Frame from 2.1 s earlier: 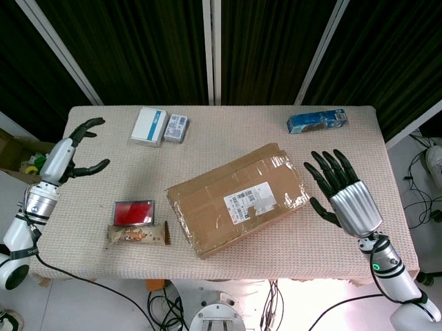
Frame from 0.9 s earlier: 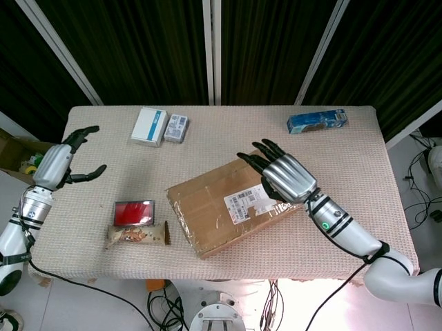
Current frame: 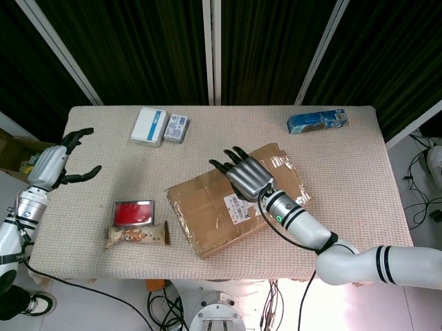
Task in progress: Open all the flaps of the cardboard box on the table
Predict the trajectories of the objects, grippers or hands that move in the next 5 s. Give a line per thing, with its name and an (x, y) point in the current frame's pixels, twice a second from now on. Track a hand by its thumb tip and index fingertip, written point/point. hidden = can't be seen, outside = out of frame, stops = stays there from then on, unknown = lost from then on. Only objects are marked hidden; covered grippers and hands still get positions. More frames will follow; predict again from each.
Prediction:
left robot hand: (101, 166)/(94, 130) (100, 167)/(93, 131) (104, 167)/(97, 131) (110, 170)/(104, 133) (115, 174)/(111, 137) (155, 199)/(158, 158) (216, 212)/(222, 173) (242, 219)/(256, 174) (240, 223)/(262, 176) (242, 223)/(264, 177) (244, 213)/(266, 177)
right robot hand: (233, 183)/(209, 161) (237, 181)/(214, 159) (255, 186)/(229, 162) (285, 205)/(254, 178) (323, 223)/(290, 191) (358, 185)/(345, 143) (376, 168)/(371, 125) (386, 165)/(383, 124) (384, 166)/(381, 125) (383, 166)/(380, 125) (381, 166)/(377, 124)

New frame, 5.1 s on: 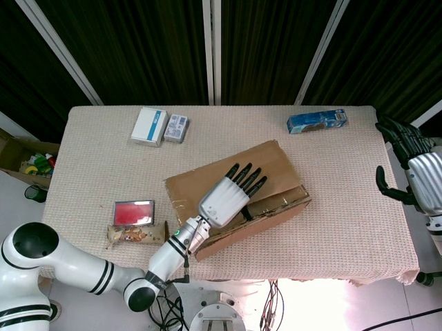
brown cardboard box: (236, 197) (236, 197) (235, 189) (236, 197) (236, 197) (234, 198) (230, 200) (229, 201) stops
left robot hand: (244, 210)/(267, 177) (238, 183)/(258, 154) (186, 128)/(198, 88) (212, 166)/(221, 124) (237, 215)/(252, 172) (238, 230)/(255, 189) (233, 234)/(250, 194) (222, 236)/(243, 187) (187, 226)/(204, 172) (132, 202)/(132, 149) (79, 178)/(61, 128)
right robot hand: (380, 166)/(376, 124) (376, 168)/(372, 126) (382, 170)/(378, 128) (373, 170)/(368, 128) (371, 171)/(365, 129) (371, 171)/(364, 130) (368, 171)/(362, 131) (363, 172)/(355, 133) (353, 177)/(343, 138) (314, 195)/(296, 162) (269, 214)/(241, 190)

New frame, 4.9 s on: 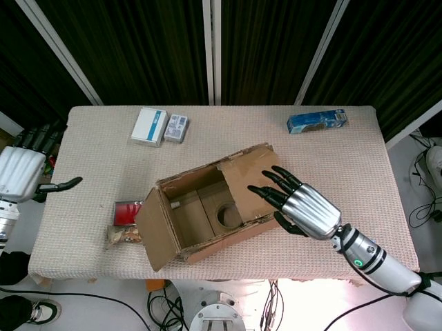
brown cardboard box: (226, 203) (226, 203) (226, 203) (226, 203) (226, 203) (227, 202) (231, 199) (234, 197) (237, 195) (238, 194) (240, 193)
left robot hand: (82, 179)/(65, 128) (60, 173)/(39, 130) (60, 172)/(40, 131) (66, 171)/(48, 131) (71, 171)/(54, 132) (71, 171)/(54, 134) (73, 172)/(58, 134) (79, 172)/(66, 135) (85, 173)/(72, 136) (93, 173)/(79, 138) (101, 174)/(89, 140)
right robot hand: (275, 212)/(247, 187) (228, 228)/(199, 209) (237, 227)/(199, 195) (237, 226)/(200, 188) (241, 222)/(206, 186) (244, 216)/(209, 180) (250, 211)/(214, 170) (263, 205)/(228, 160) (279, 202)/(248, 153) (303, 200)/(278, 147) (343, 191)/(328, 135)

